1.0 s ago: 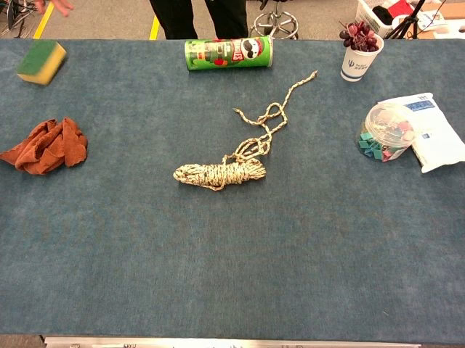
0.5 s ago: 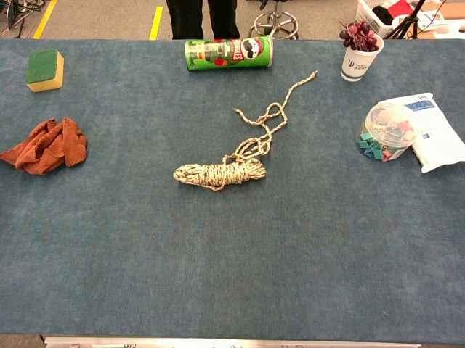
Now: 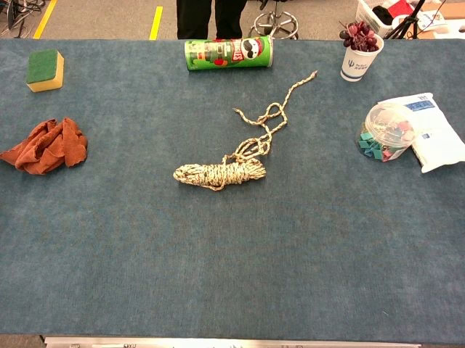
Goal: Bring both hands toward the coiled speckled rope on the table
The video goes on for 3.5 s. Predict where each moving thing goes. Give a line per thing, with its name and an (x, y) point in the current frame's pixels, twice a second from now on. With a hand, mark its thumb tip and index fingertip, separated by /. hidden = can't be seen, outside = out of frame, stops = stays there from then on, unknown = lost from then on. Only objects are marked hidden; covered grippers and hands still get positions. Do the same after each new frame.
left robot hand: outside outside outside outside outside outside (2, 104)/(66, 104) (6, 138)/(80, 141)
right robot hand: outside outside outside outside outside (444, 132)/(364, 92) (412, 150)/(321, 118) (403, 154)/(309, 125)

